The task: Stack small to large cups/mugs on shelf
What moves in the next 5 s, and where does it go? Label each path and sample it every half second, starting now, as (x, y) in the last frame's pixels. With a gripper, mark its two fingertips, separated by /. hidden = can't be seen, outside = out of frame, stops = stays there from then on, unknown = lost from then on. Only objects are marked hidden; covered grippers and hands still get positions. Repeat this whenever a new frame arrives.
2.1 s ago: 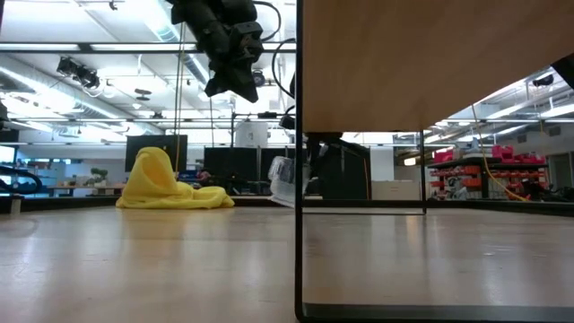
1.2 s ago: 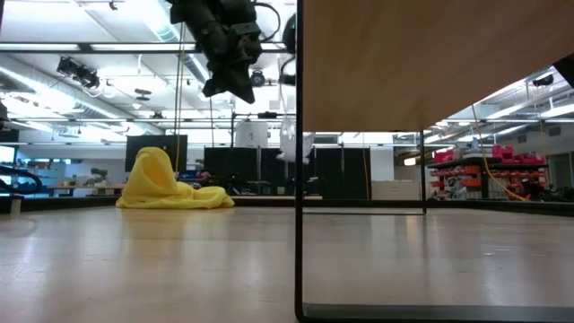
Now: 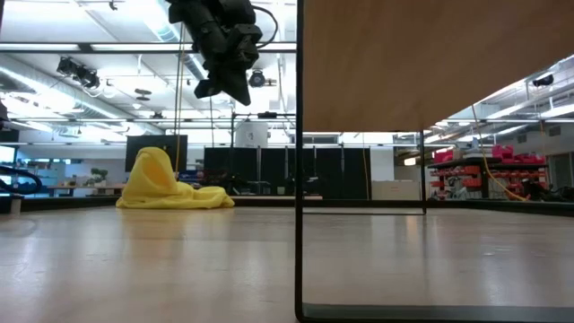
robot's left gripper: (249, 104)/(249, 104) (242, 107)/(242, 106) (241, 107)/(241, 107) (240, 107)/(241, 106) (240, 107)/(241, 107) (240, 107)/(241, 107) (240, 107)/(241, 107) (240, 108)/(241, 106) (241, 107)/(242, 106) (258, 96)/(259, 95) (273, 81)/(274, 79)
robot's right gripper: outside outside (404, 27)/(404, 27) (405, 42)/(405, 42) (421, 52)/(421, 52) (422, 51)/(424, 51) (411, 52)/(419, 52) (398, 34)/(409, 36) outside (487, 61)/(487, 62) (406, 46)/(406, 46)

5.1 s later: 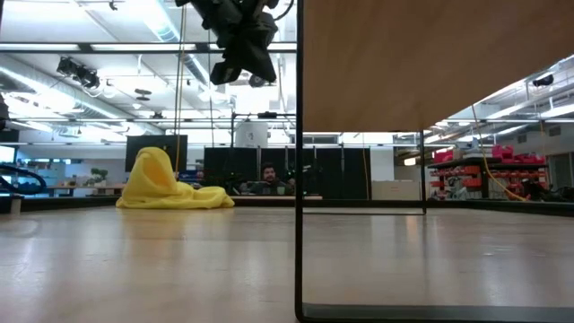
robot's left gripper: (274, 79)/(274, 78) (278, 74)/(279, 73) (282, 66)/(283, 65) (331, 1)/outside (365, 53)/(366, 51) (359, 65)/(360, 63) (355, 71)/(357, 69) (353, 74)/(355, 72) (359, 61)/(360, 60) (307, 39)/(307, 38) (266, 25)/(267, 21)
robot's right gripper: (394, 38)/(394, 38) (366, 46)/(366, 46) (346, 21)/(346, 21) (432, 28)/(432, 28) (419, 47)/(419, 47) (410, 44)/(410, 44) (412, 44)/(412, 44) (413, 44)/(413, 44) (425, 35)/(426, 36) outside outside

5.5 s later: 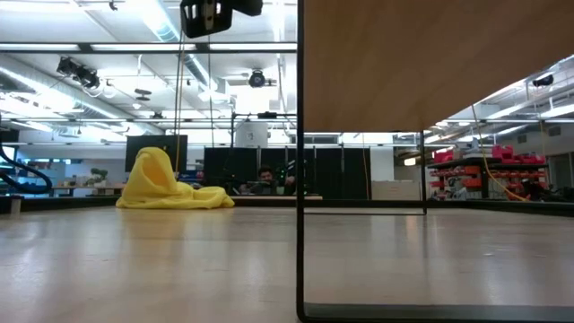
robot's left gripper: (256, 9)/(256, 5) (260, 10)/(260, 8) (259, 11)/(259, 9) (258, 12)/(259, 9) (258, 13)/(259, 9) (258, 12)/(259, 10) (259, 11)/(259, 11) (243, 24)/(243, 23) (224, 40)/(224, 37) (225, 41)/(225, 38) (232, 47)/(232, 45)

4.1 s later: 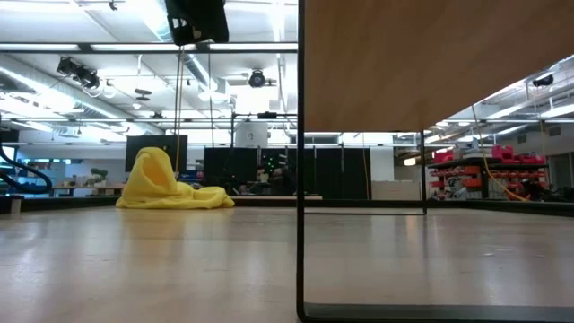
robot's left gripper: (224, 40)/(224, 38) (225, 41)/(225, 38) (233, 48)/(233, 45) (240, 51)/(240, 50) (240, 51)/(240, 50) (240, 51)/(240, 49) (283, 21)/(284, 18) outside (380, 18)/(382, 15) (371, 36)/(373, 33) (367, 23)/(368, 21)
robot's right gripper: outside outside outside (438, 12)/(439, 12) (433, 12)/(440, 16) (430, 2)/(440, 8) outside outside (521, 5)/(521, 5) (507, 10)/(507, 10) (484, 23)/(484, 23)

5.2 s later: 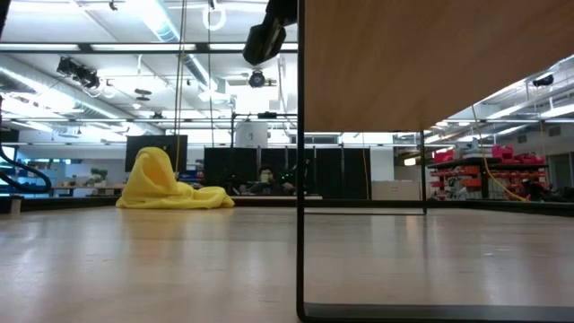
robot's left gripper: (365, 26)/(367, 23) (356, 37)/(357, 35) (348, 47)/(349, 45) (335, 38)/(337, 34) (327, 45)/(328, 44) (314, 37)/(315, 36) outside outside outside outside outside
robot's right gripper: (465, 34)/(465, 34) (427, 44)/(427, 44) (434, 48)/(434, 48) (434, 47)/(434, 47) (442, 38)/(442, 38) (448, 30)/(448, 30) outside outside outside outside outside

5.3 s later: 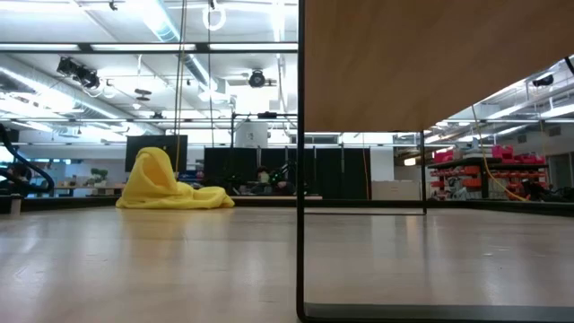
pink cup: hidden hidden (7, 13) (70, 4) hidden hidden hidden hidden hidden hidden hidden

